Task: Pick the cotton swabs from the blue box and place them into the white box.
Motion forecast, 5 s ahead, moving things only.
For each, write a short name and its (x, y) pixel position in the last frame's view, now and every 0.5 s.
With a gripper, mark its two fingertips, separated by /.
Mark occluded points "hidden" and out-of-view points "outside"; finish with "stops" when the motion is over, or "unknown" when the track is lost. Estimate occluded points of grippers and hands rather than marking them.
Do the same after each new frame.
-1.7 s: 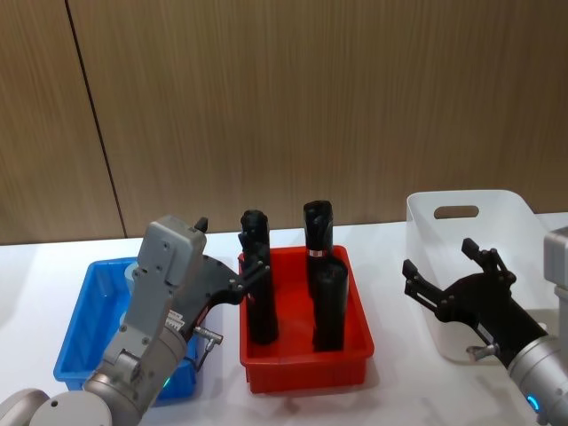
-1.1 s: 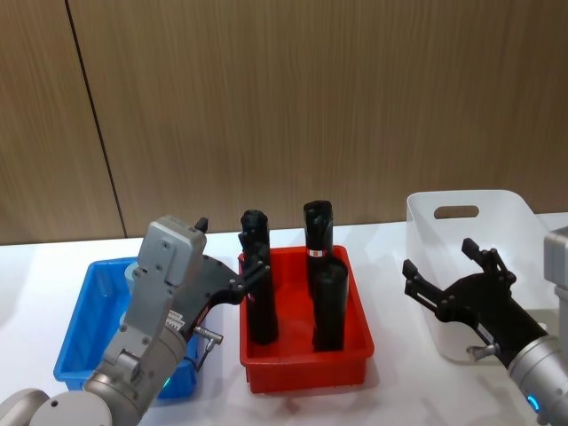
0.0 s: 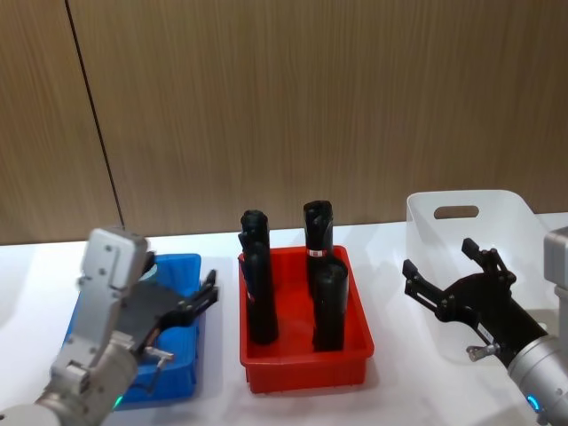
cotton swab jar with blue lid: hidden hidden (143, 335) (143, 335) (143, 335) (143, 335) (143, 335) (143, 335) (138, 332) (124, 312) (125, 287)
robot's left gripper: (154, 261)/(212, 279) (89, 299)/(149, 305) (67, 325)/(125, 326) (81, 327)/(134, 329) (96, 327)/(147, 332) (101, 331)/(151, 337) (106, 332)/(154, 338) (114, 326)/(159, 332) (121, 324)/(153, 328) (101, 304)/(135, 309) (97, 272)/(132, 283)

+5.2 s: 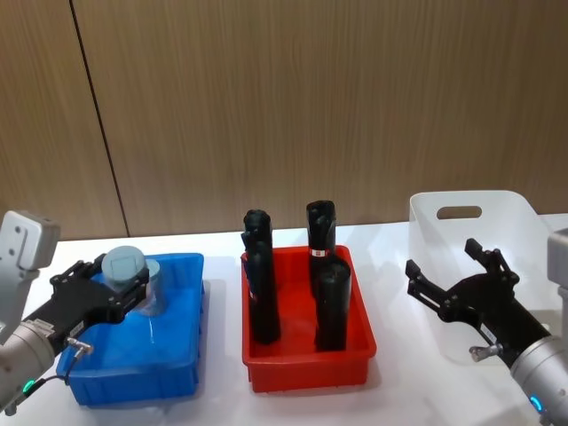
cotton swab jar with blue lid: (130, 278) (159, 280) (199, 291) (230, 297) (252, 300) (254, 302) stops
robot's left gripper: (105, 266)/(140, 279) (137, 264)/(169, 284) (178, 271)/(204, 297) (218, 273)/(237, 301) (231, 275)/(249, 305) (234, 279)/(251, 309) stops
robot's right gripper: (408, 262)/(465, 241) (408, 262)/(465, 241) (408, 262)/(465, 241) (408, 262)/(465, 241) (408, 262)/(465, 241) (405, 263)/(462, 240) (385, 269)/(438, 234) (360, 294)/(403, 247) (333, 331)/(363, 272) (296, 359)/(316, 295) (273, 357)/(291, 294)

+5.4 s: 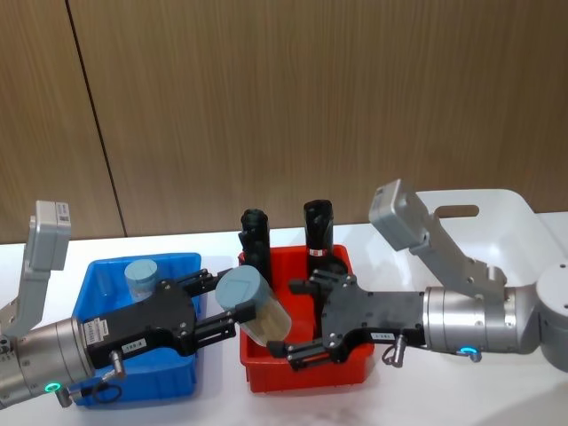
cotton swab jar with blue lid: (254, 306) (256, 306) (255, 306) (254, 305) (256, 301) (265, 293) (274, 285) (340, 247) (406, 221) (458, 214) (456, 252)
robot's right gripper: (270, 345)/(290, 285) (266, 347)/(287, 289) (256, 342)/(278, 287) (250, 335)/(272, 282) (248, 331)/(265, 290) (248, 331)/(263, 294) (265, 316)/(281, 281) (324, 276)/(342, 246) (397, 236)/(419, 212) (453, 229)/(477, 210) (473, 248)/(503, 229)

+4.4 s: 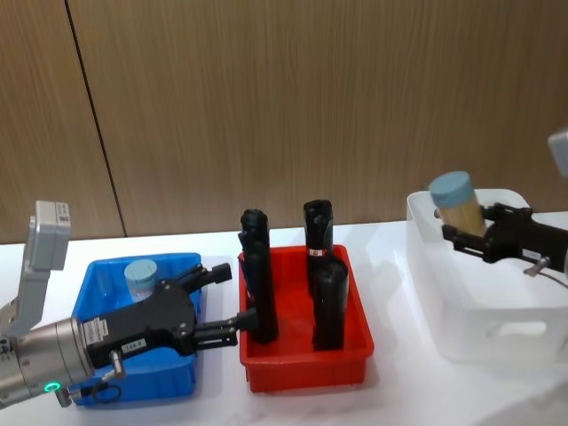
cotton swab jar with blue lid: (459, 207) (457, 244) (454, 281) stops
robot's left gripper: (229, 274)/(254, 318) (229, 275)/(254, 318) (229, 275)/(254, 318) (232, 273)/(262, 315) (234, 267)/(272, 306) (232, 259)/(276, 294) (225, 249)/(274, 281) (214, 236)/(268, 264) (205, 227)/(263, 253) stops
robot's right gripper: (447, 228)/(471, 208) (472, 244)/(500, 226) (470, 257)/(508, 233) (460, 259)/(499, 235) (434, 266)/(476, 240) (415, 268)/(462, 243) (407, 265)/(462, 242) (408, 262)/(465, 241) (408, 262)/(465, 241) (402, 265)/(457, 244) (376, 286)/(425, 260)

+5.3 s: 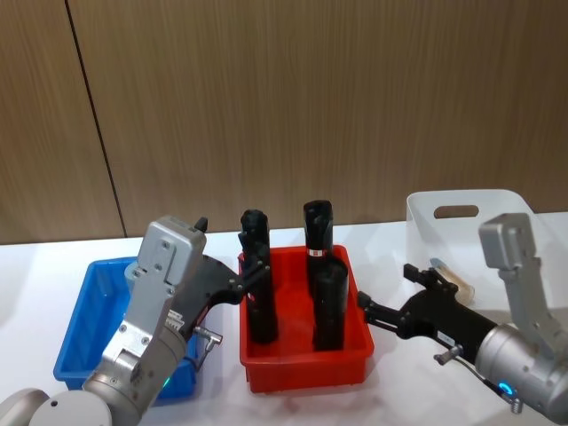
black garbage bag roll: (330, 304) (330, 304) (330, 304) (332, 304) (333, 303) (331, 295) (346, 261) (396, 213) (443, 231) (488, 267) (519, 297)
robot's right gripper: (362, 294)/(407, 267) (338, 298)/(378, 271) (324, 297)/(362, 271) (313, 293)/(351, 268) (312, 287)/(335, 271) (312, 275)/(331, 262) (328, 232)/(348, 219) (382, 184)/(404, 172) (448, 162)/(472, 151) (480, 176)/(504, 167) (475, 193)/(518, 179)

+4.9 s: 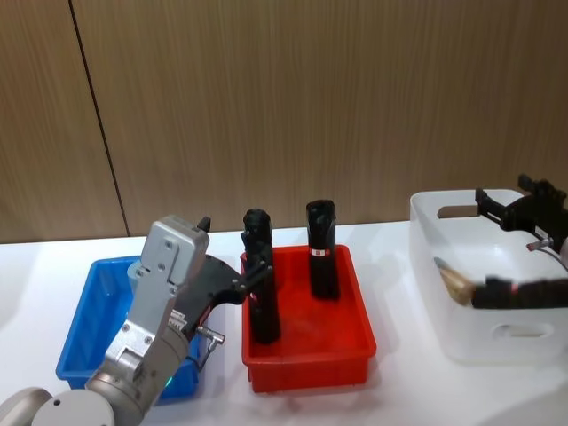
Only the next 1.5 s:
cotton swab jar with blue lid: (455, 280) (445, 271) stops
black garbage bag roll: (524, 295) (501, 305) stops
robot's right gripper: (477, 190)/(515, 177) (473, 198)/(520, 182) (466, 204)/(515, 187) (448, 222)/(498, 203)

